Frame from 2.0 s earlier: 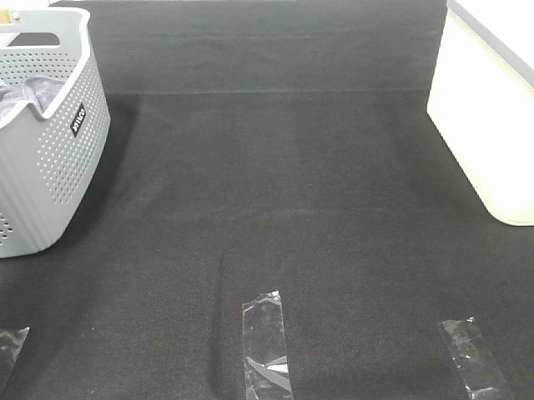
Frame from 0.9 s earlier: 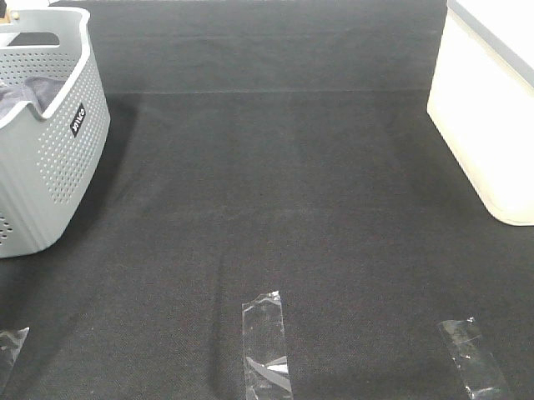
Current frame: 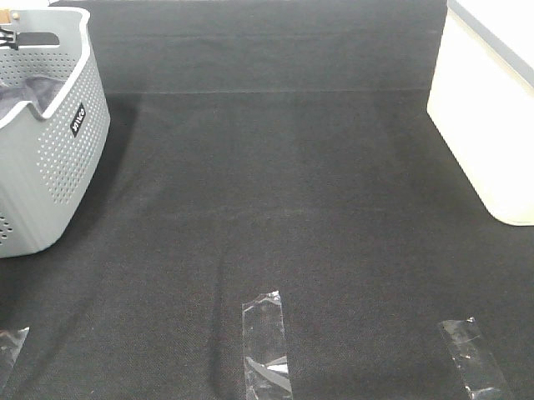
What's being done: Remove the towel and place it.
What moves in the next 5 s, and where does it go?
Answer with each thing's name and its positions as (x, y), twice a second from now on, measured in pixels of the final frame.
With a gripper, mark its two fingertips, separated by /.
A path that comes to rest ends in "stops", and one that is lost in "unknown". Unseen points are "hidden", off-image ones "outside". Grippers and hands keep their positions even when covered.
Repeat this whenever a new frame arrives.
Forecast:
grey towel: (23, 102) (23, 102) (23, 102) (23, 102) (24, 97) (25, 88) (26, 74) (33, 58) (74, 54) (173, 68) (182, 73)

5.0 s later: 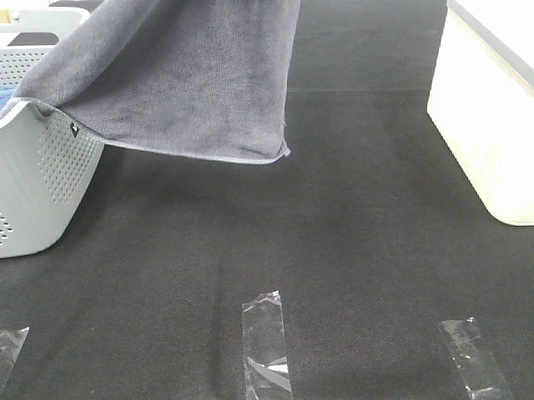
grey towel: (182, 73) (186, 75) (184, 70) (184, 70) (185, 70) (190, 72) (207, 57) (229, 47) (245, 62) (261, 77) (274, 85)
right gripper: outside outside (359, 132)/(364, 117) (311, 140)/(316, 128) (263, 148)/(268, 139) (265, 140)/(267, 134) outside outside outside outside (374, 7)/(378, 7)

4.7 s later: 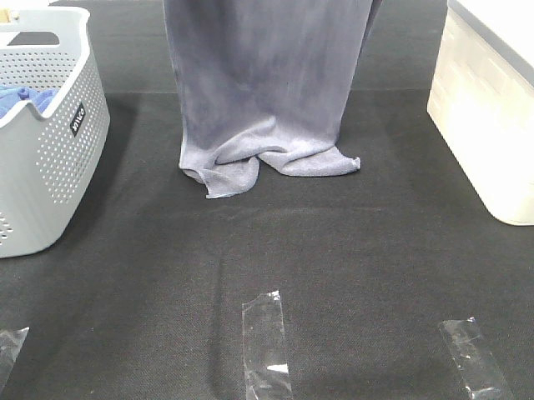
grey towel: (266, 82) (276, 86) (258, 82) (277, 65) (278, 64) (268, 67) (282, 92) (299, 147) (301, 194) (296, 227) (292, 260)
left gripper: outside (190, 7)/(194, 7) outside outside outside (157, 8)/(161, 8) (174, 64)/(179, 64) (161, 145)/(168, 145) (140, 193)/(148, 193) outside outside
right gripper: outside (374, 7)/(378, 7) outside outside outside outside (384, 73)/(390, 73) (419, 156)/(426, 157) (452, 234)/(460, 236) outside outside

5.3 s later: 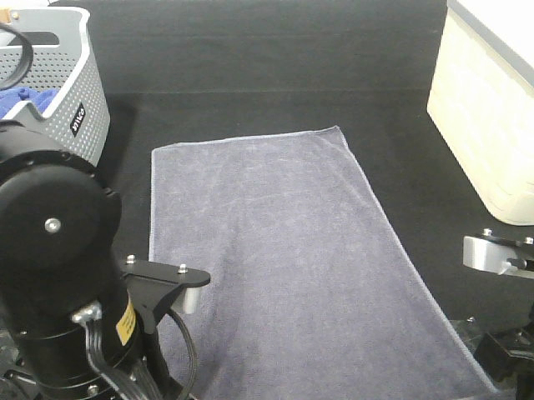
grey towel: (289, 282) (289, 285) (289, 285) (289, 285) (289, 285) (289, 285) (289, 285) (289, 285) (290, 284) (297, 278) (309, 275)
left gripper: outside outside outside (141, 228)/(214, 239) (157, 124)/(219, 119) (175, 131)/(228, 126) (185, 139)/(234, 137) (183, 142)/(232, 143) (183, 142)/(232, 143) (184, 140)/(232, 141) (181, 138)/(227, 134)
right gripper: outside outside outside (404, 172)/(421, 178) (361, 82)/(395, 85) (334, 102)/(358, 102) (329, 125)/(345, 123) (331, 132)/(339, 131) (336, 134)/(340, 134) (359, 116)/(363, 116) (383, 110)/(387, 110)

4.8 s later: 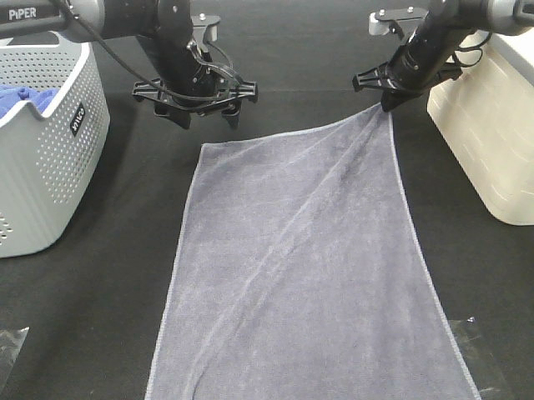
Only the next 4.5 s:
grey towel: (309, 275) (309, 275) (309, 275) (308, 274) (302, 257) (300, 244) (300, 257) (300, 263) stops
left gripper: (187, 129)/(234, 128) (174, 150)/(218, 141) (189, 152)/(224, 147) (205, 145)/(210, 145) (190, 90)/(195, 89) (197, 67)/(202, 66) (199, 106)/(204, 105) (197, 111)/(203, 102) (197, 100)/(203, 76) (202, 49)/(210, 27)
right gripper: (384, 110)/(388, 110) (381, 109)/(385, 109) (381, 109)/(385, 109) (381, 108)/(385, 108) (380, 91)/(384, 91) (375, 62)/(379, 62) (362, 87)/(366, 88) (356, 103)/(359, 96) (352, 99)/(351, 76) (361, 47)/(360, 25)

